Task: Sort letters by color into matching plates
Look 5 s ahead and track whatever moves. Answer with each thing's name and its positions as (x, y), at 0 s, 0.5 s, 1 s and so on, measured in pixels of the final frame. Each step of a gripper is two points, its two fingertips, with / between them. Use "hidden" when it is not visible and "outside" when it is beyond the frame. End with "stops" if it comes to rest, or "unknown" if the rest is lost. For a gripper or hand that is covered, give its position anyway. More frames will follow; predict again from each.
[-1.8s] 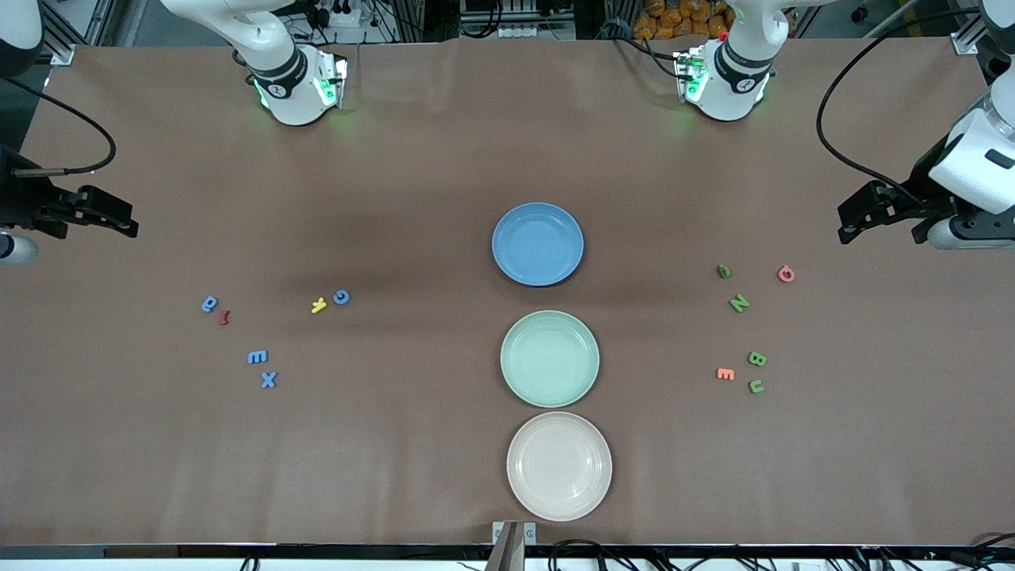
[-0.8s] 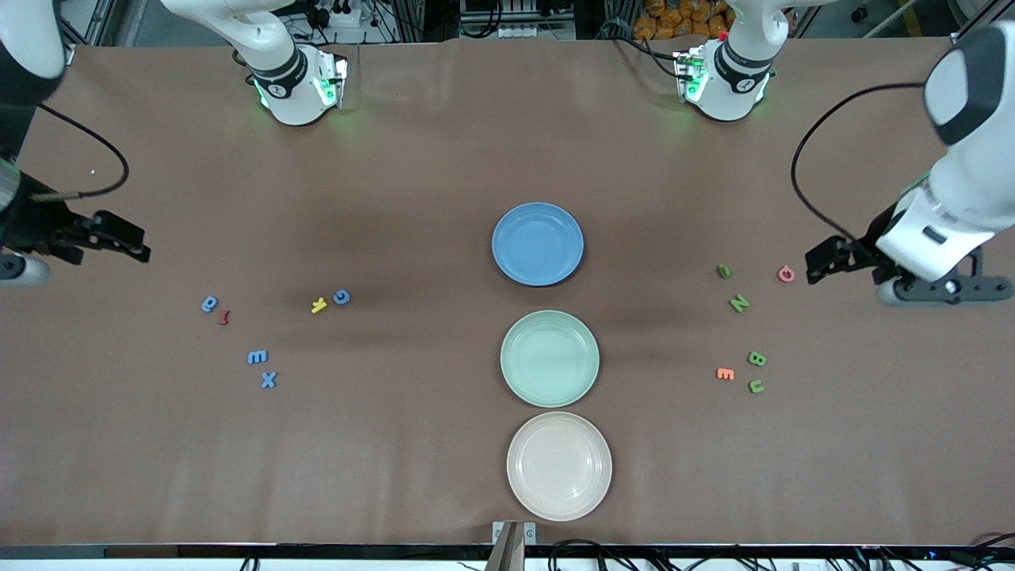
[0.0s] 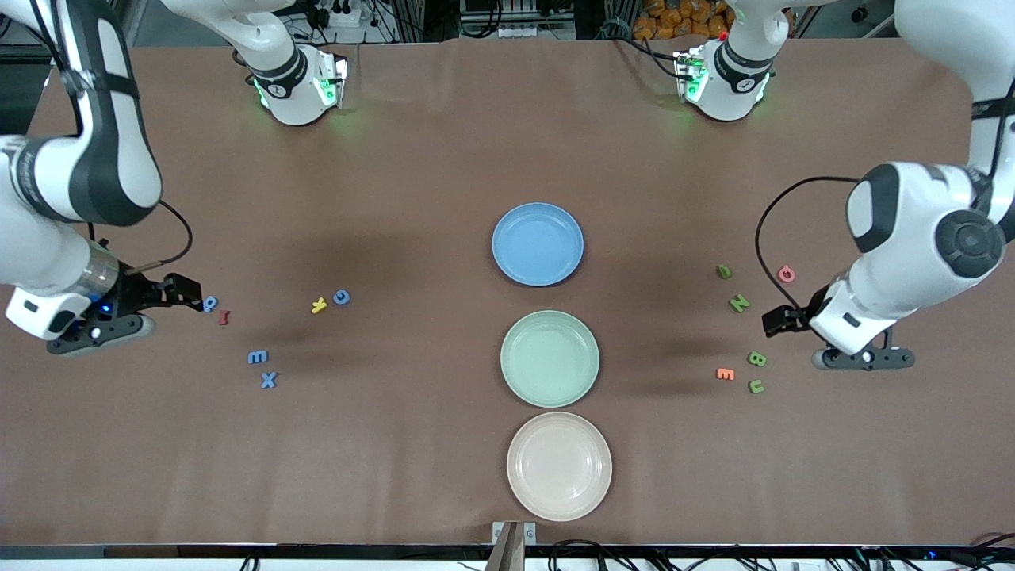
robot's left gripper: (768, 335)/(819, 335) (745, 361)/(790, 363) (743, 372)/(787, 373) (745, 380)/(788, 380) (745, 385)/(787, 384) (741, 387)/(776, 387) (746, 389)/(773, 389) (752, 391)/(766, 392) (731, 390)/(745, 392) (670, 381)/(684, 385) (625, 376)/(639, 379)
robot's right gripper: (149, 323)/(200, 308) (186, 350)/(232, 335) (223, 364)/(265, 348) (225, 364)/(267, 350) (228, 367)/(269, 353) (234, 366)/(270, 354) (239, 364)/(270, 354) stops

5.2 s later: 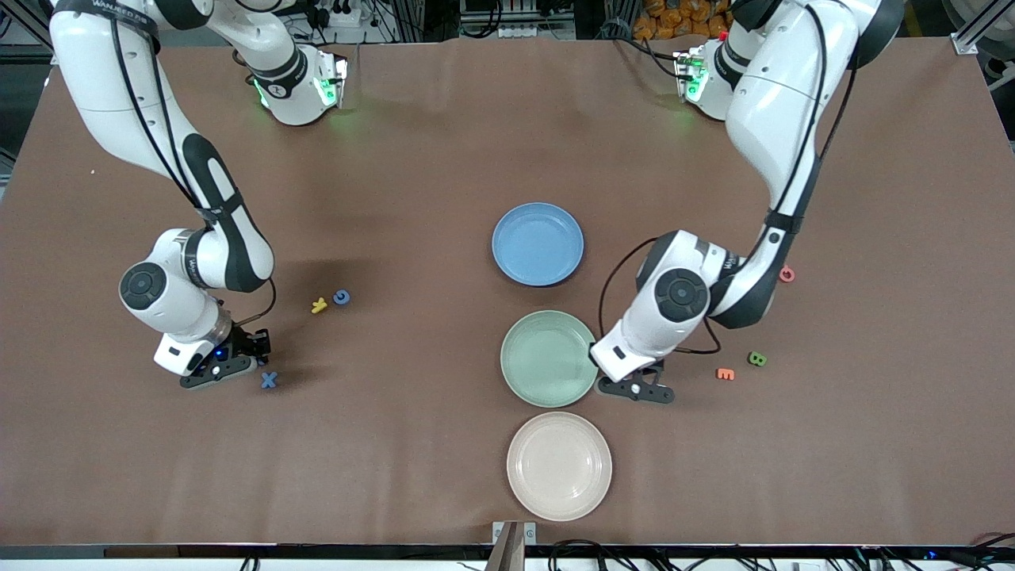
blue letter E: (257, 357) hidden hidden hidden hidden hidden hidden (536, 244) stops
robot's left gripper: (606, 370)/(620, 373) (557, 355)/(571, 356) (530, 349)/(564, 349) (637, 366)/(685, 363) (728, 357)/(775, 364) (741, 342)/(781, 363) (740, 341)/(779, 363) (740, 342)/(772, 361) (749, 351)/(763, 360) (747, 364)/(762, 372) (666, 365)/(682, 372)
robot's right gripper: (245, 366)/(264, 359) (243, 360)/(262, 353) (303, 341)/(323, 334) (403, 305)/(423, 298) (488, 254)/(506, 246) (524, 240)/(543, 231) (507, 251)/(545, 234) (415, 310)/(457, 294) (309, 353)/(352, 335) (236, 366)/(278, 347) (222, 376)/(264, 359)

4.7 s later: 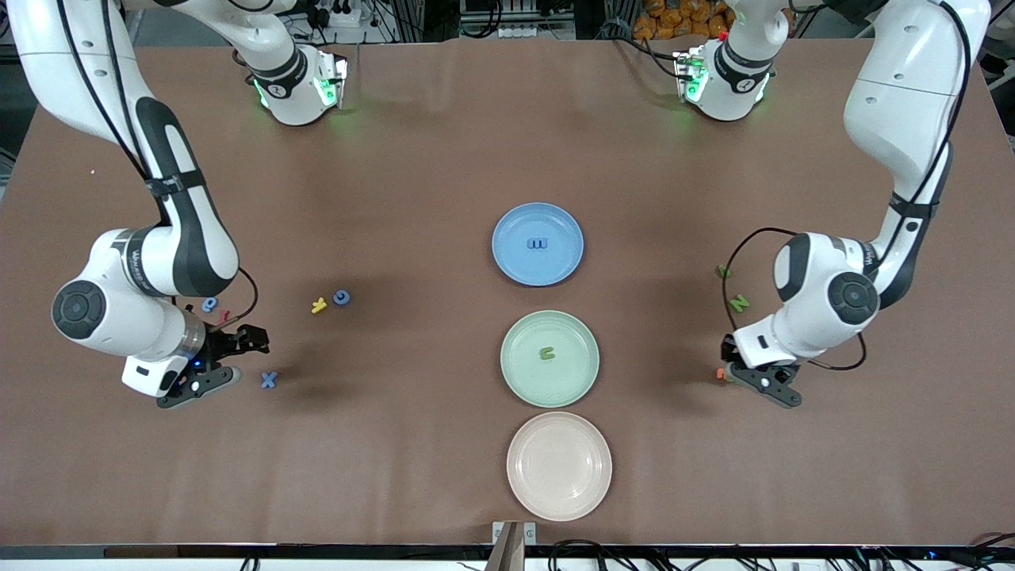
robot's left gripper: (725, 370)/(740, 378) (628, 355)/(643, 360) (558, 334)/(574, 337) (560, 346)/(602, 352) (661, 354)/(707, 364) (711, 327)/(756, 333) (733, 303)/(777, 301) (715, 304)/(754, 293) (713, 305)/(749, 289) (715, 307)/(749, 291) (722, 306)/(754, 290)
robot's right gripper: (223, 368)/(265, 350) (225, 376)/(267, 362) (235, 374)/(277, 366) (246, 380)/(284, 372) (247, 384)/(282, 377) (254, 384)/(283, 378) (255, 384)/(280, 379) (258, 385)/(276, 381) (263, 385)/(277, 382) (265, 385)/(278, 382) (284, 374)/(297, 371)

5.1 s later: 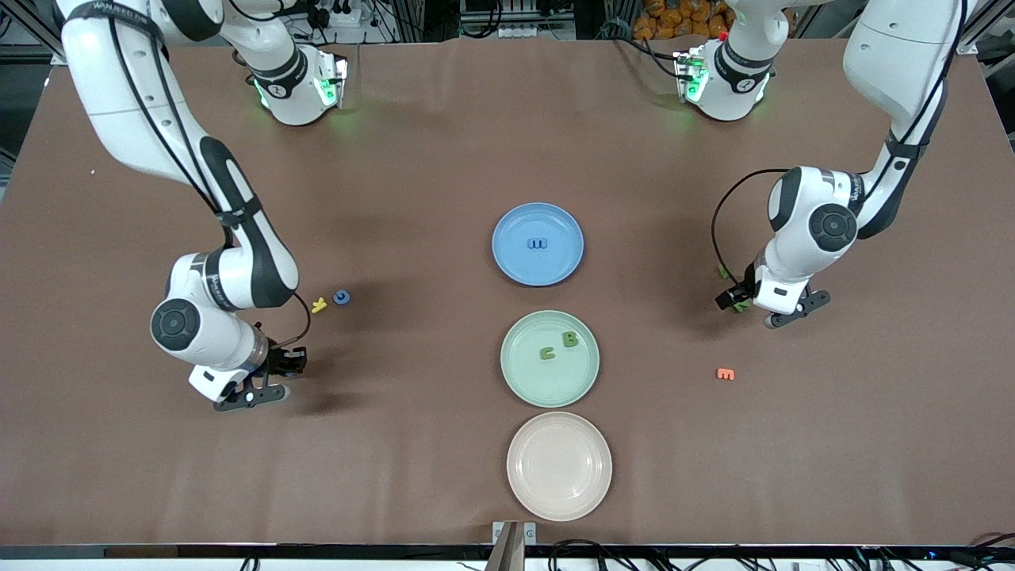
green letter N: (739, 303) (739, 303) (739, 303) (739, 303) (735, 309) (717, 317) hidden hidden hidden hidden (560, 346)
robot's left gripper: (724, 306)/(755, 290) (727, 306)/(755, 291) (725, 307)/(751, 293) (728, 306)/(744, 298) (728, 307)/(740, 301) (711, 315)/(725, 310) (668, 314)/(685, 311) (601, 309)/(618, 309) (563, 328)/(579, 328) (547, 334)/(567, 334) (545, 341)/(589, 339)
robot's right gripper: (287, 371)/(300, 368) (353, 339)/(366, 337) (438, 297)/(451, 294) (491, 264)/(502, 258) (520, 244)/(539, 232) (489, 260)/(527, 240) (362, 304)/(410, 292) (312, 309)/(357, 324) (313, 314)/(337, 351) (318, 316)/(329, 357) (319, 301)/(329, 340)

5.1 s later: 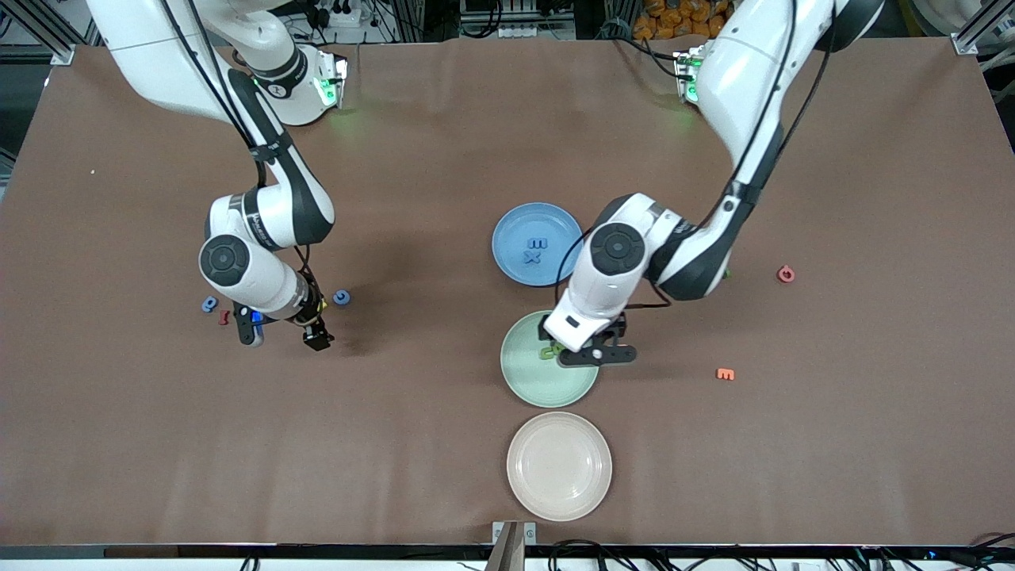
robot's left gripper: (552, 342)/(597, 339) (644, 325)/(694, 326) (696, 281)/(745, 286) (714, 276)/(758, 280) (710, 281)/(751, 283) (707, 278)/(739, 278) (711, 273)/(737, 272) (720, 272)/(724, 272) (706, 289)/(711, 288) (665, 311)/(670, 311) (615, 331)/(619, 331)
robot's right gripper: (319, 299)/(329, 338) (324, 292)/(333, 329) (330, 287)/(340, 323) (340, 291)/(347, 315) (343, 297)/(348, 309) (343, 294)/(355, 302) (366, 300)/(381, 302) (432, 275)/(448, 271) (491, 256)/(505, 250) (513, 244)/(533, 233) (478, 253)/(514, 232)

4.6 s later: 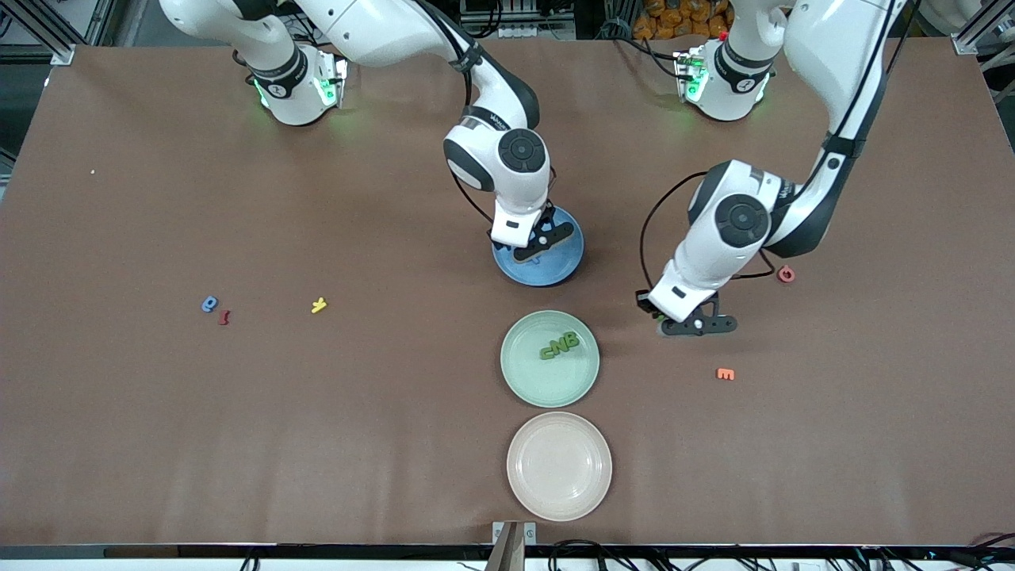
robot's left gripper: (654, 314)/(658, 314) (603, 334)/(607, 333) (541, 327)/(546, 326) (530, 330)/(557, 324) (538, 354)/(583, 346) (593, 376)/(645, 372) (643, 348)/(701, 348) (712, 309)/(777, 310) (740, 291)/(808, 289) (783, 269)/(850, 263) (803, 232)/(872, 223)
robot's right gripper: (510, 244)/(535, 231) (463, 256)/(500, 235) (364, 282)/(407, 258) (247, 314)/(294, 295) (212, 323)/(258, 307) (179, 316)/(221, 294) (167, 312)/(206, 290) (182, 318)/(219, 296) (187, 317)/(223, 296) stops

